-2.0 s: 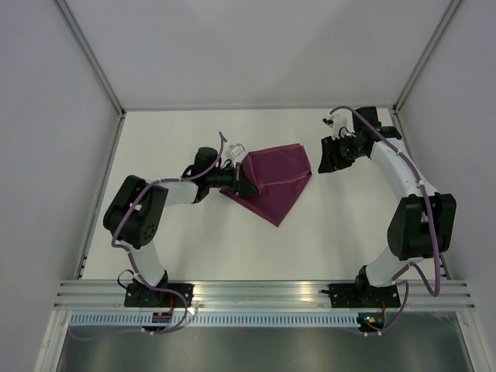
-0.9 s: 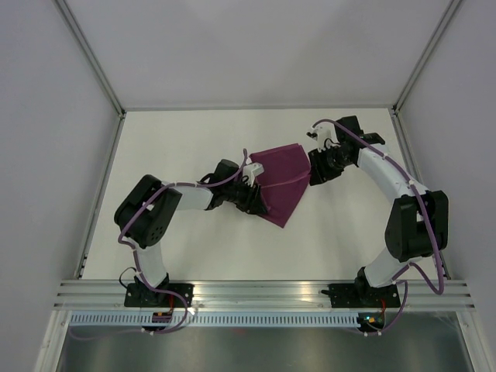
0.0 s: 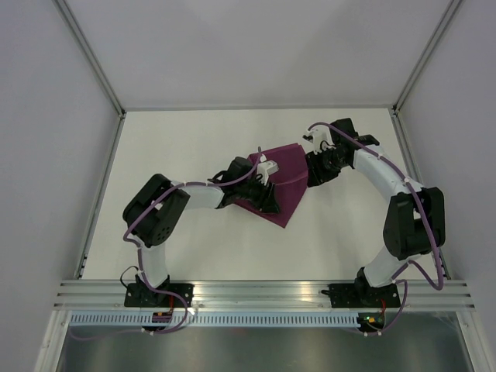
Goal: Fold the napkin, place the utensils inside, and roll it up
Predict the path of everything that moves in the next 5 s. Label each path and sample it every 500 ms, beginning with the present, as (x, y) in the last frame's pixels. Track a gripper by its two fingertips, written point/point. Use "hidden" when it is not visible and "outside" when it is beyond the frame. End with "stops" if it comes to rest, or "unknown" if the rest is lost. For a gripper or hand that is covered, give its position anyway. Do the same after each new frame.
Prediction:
robot's left gripper: (275, 206)/(280, 210) (279, 208)/(285, 211) (285, 205)/(292, 208) (287, 203)/(294, 205) (285, 205)/(293, 208) (284, 202)/(295, 207) (229, 145)/(245, 144) (212, 172)/(228, 169) (208, 174)/(224, 170) (207, 176)/(222, 173) (207, 178)/(222, 174)
robot's right gripper: (309, 185)/(315, 181) (304, 193)/(310, 191) (299, 184)/(305, 182) (295, 178)/(301, 176) (296, 182)/(303, 179) (299, 175)/(306, 172) (299, 177)/(306, 168) (279, 209)/(282, 193) (270, 223)/(269, 205) (266, 224)/(265, 208) (261, 221)/(259, 208)

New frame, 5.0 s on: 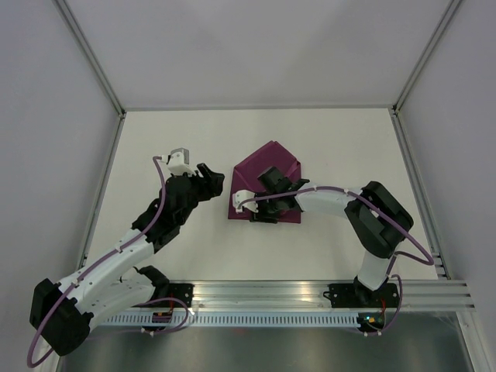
purple cloth napkin: (266, 186) (266, 186) (266, 186) (266, 186) (267, 188) (273, 192) (279, 197) (281, 197) stops
robot's left gripper: (207, 178)/(222, 174) (206, 179)/(222, 176) (205, 177)/(217, 176) (223, 186)/(223, 186) (249, 205)/(249, 205) (261, 212)/(261, 213) (268, 207)/(268, 208) (269, 217)/(270, 218) (269, 220)/(270, 224) stops
robot's right gripper: (261, 220)/(260, 208) (262, 217)/(262, 212) (261, 214)/(261, 213) (262, 213)/(262, 213) (262, 214)/(262, 213) (266, 219)/(266, 219) (271, 224)/(271, 224) (274, 223)/(274, 223) stops

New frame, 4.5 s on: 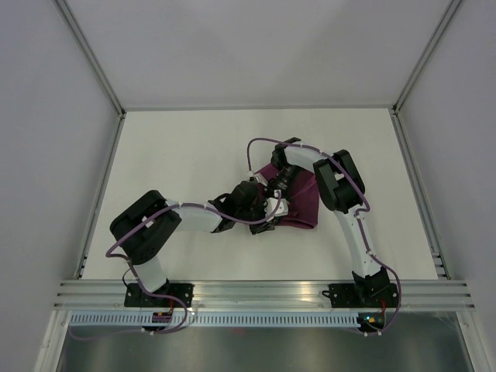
robot's left gripper: (274, 223)/(275, 227) (273, 221)/(274, 226) (268, 214)/(270, 221) (268, 211)/(271, 224) (269, 206)/(273, 226) (271, 211)/(274, 225) (274, 221)/(274, 221) (276, 223)/(276, 223) stops
robot's right gripper: (275, 222)/(275, 222) (275, 222)/(275, 222) (275, 222)/(275, 222) (275, 222)/(275, 222) (275, 222)/(275, 222) (276, 222)/(276, 222) (276, 223)/(276, 223) (278, 223)/(278, 221) (275, 207)/(276, 202) (296, 187)/(298, 179) (291, 223)/(291, 213)

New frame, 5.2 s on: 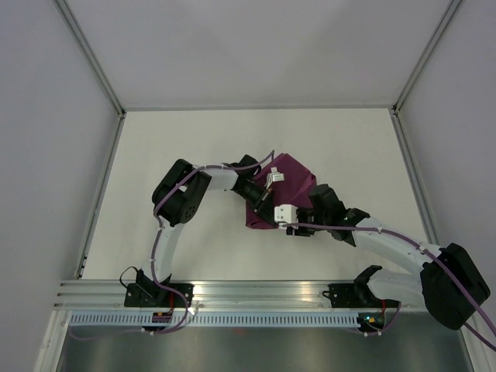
robot's left gripper: (275, 225)/(275, 225) (274, 227)/(274, 227) (274, 228)/(274, 228) (274, 227)/(274, 227) (274, 227)/(274, 227) (274, 226)/(275, 226) (272, 225)/(273, 224) (273, 210)/(276, 211) (265, 197)/(270, 204) (280, 211)/(284, 224) (281, 208)/(284, 222)
robot's right gripper: (288, 228)/(288, 218) (284, 229)/(284, 214) (283, 220)/(283, 206) (286, 228)/(284, 214) (287, 224)/(287, 217) (288, 221)/(288, 219) stops

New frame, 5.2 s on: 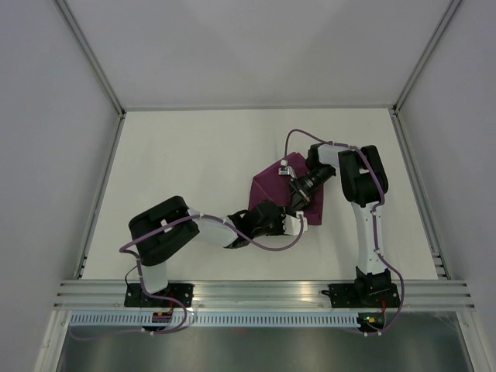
purple cloth napkin: (288, 193) (291, 192) (294, 195) (295, 199) (293, 205) (290, 208) (289, 208) (285, 205) (282, 203) (284, 204) (289, 210)
robot's left gripper: (283, 211)/(284, 222) (288, 220)/(288, 220) (292, 223)/(292, 223) (293, 228)/(293, 228) (290, 234)/(290, 234) (289, 237)/(289, 237) (288, 237)/(288, 237) (282, 231)/(283, 232) (259, 203)/(262, 206) (235, 187)/(242, 191) (262, 202)/(268, 211)
robot's right gripper: (290, 217)/(290, 217) (292, 216)/(292, 216) (293, 203)/(295, 201) (322, 183)/(326, 178) (307, 230)/(309, 215) (293, 244)/(292, 229) (290, 239)/(289, 232) (285, 234)/(285, 231) (284, 231)/(283, 228) (284, 230)/(284, 227) (288, 236)/(288, 235)

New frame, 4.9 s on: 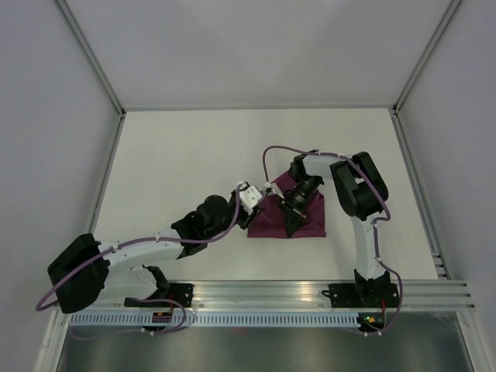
purple cloth napkin: (288, 209) (294, 212) (299, 213) (302, 215) (304, 215) (303, 211) (307, 210) (309, 210) (309, 209) (307, 210) (305, 211)
robot's left gripper: (257, 198)/(264, 207) (281, 228)/(284, 239) (289, 230)/(292, 243) (294, 227)/(296, 239) (298, 232)/(298, 236) (301, 236)/(301, 236) (305, 237)/(305, 237) (307, 236)/(307, 236) (307, 235)/(307, 235) (306, 235)/(306, 235) (303, 237)/(303, 237)
robot's right gripper: (288, 235)/(287, 234) (292, 238)/(292, 237) (295, 237)/(295, 237) (296, 238)/(297, 237) (300, 237)/(300, 237) (302, 235)/(303, 233) (303, 202)/(306, 196) (332, 183)/(338, 178) (334, 208)/(341, 196) (320, 233)/(323, 217) (311, 238)/(312, 222)

